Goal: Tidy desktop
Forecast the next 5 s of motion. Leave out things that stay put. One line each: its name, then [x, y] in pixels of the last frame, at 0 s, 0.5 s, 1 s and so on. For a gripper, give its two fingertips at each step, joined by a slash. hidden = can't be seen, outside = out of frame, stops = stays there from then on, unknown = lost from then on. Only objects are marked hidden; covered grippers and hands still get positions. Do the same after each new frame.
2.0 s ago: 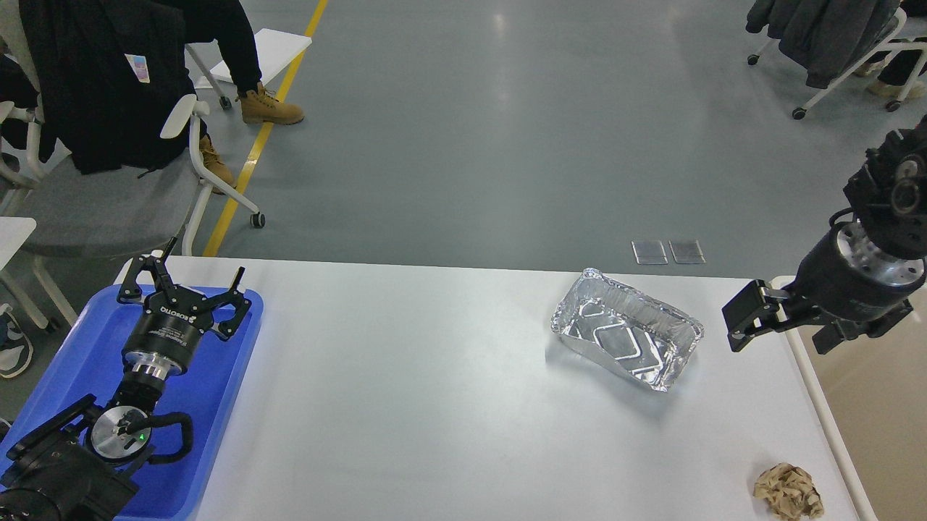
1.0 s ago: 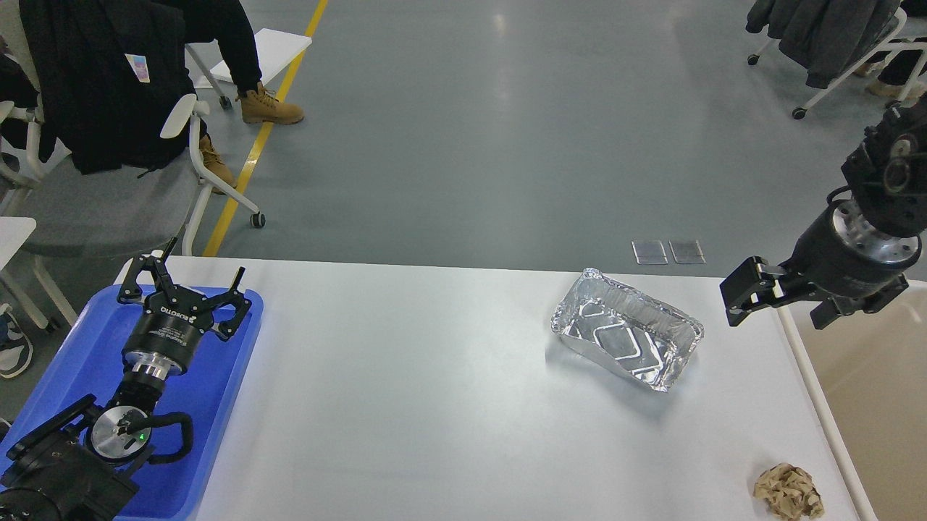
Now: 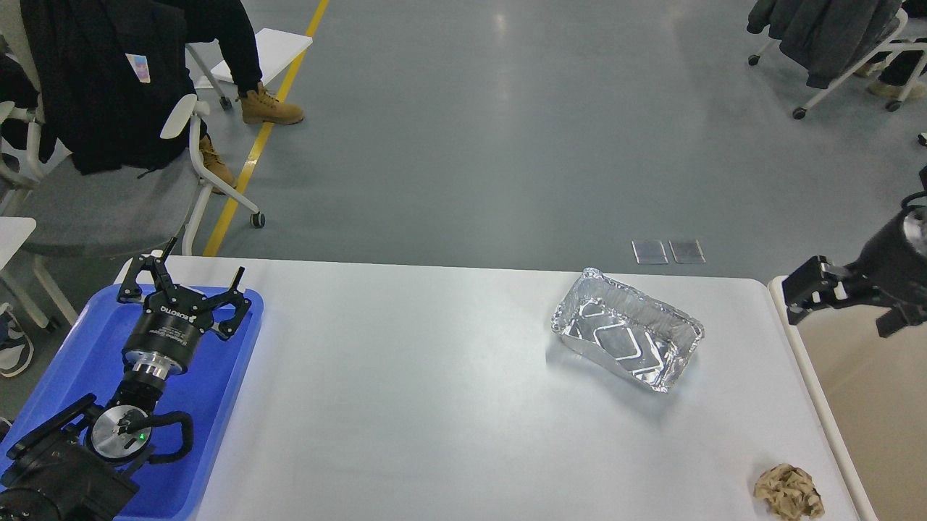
aluminum foil tray: [627, 330] [627, 330] [627, 330] [627, 330] [627, 330] [627, 330] [627, 329] [628, 322] [628, 315] [647, 276] [671, 210]
robot's right gripper: [781, 305]/[859, 318] [894, 357]/outside [807, 308]/[882, 329] [689, 288]/[744, 318] [665, 314]/[717, 339] [670, 329]/[719, 352] [659, 339]/[699, 357] [666, 360]/[666, 360] [658, 359]/[658, 359] [698, 301]/[698, 301] [732, 208]/[732, 208]

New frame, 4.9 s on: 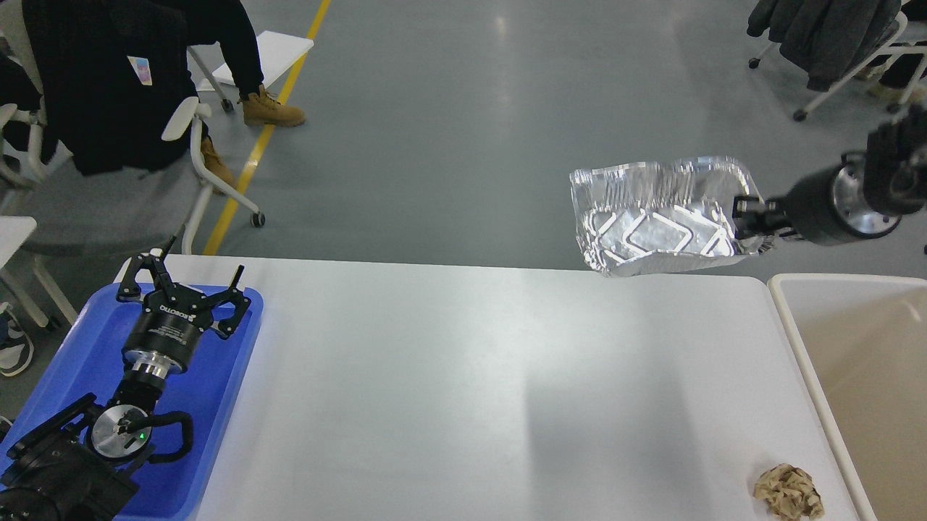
aluminum foil tray: [668, 216] [684, 185] [728, 166] [867, 183] [918, 235] [914, 297] [907, 343] [902, 368] [889, 408] hidden hidden
robot's right gripper: [727, 223]/[727, 223] [744, 175]/[744, 175] [791, 174]/[791, 174] outside outside outside outside outside outside outside outside

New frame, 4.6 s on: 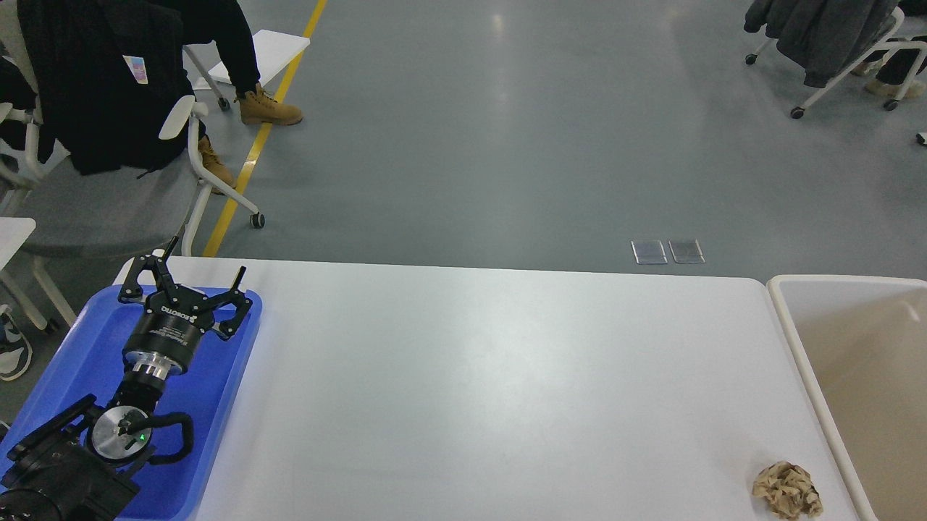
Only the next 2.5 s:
robot's right gripper: outside outside [797, 174]/[854, 202] [660, 246]/[723, 252] [708, 293]/[779, 307] [730, 304]/[803, 323]

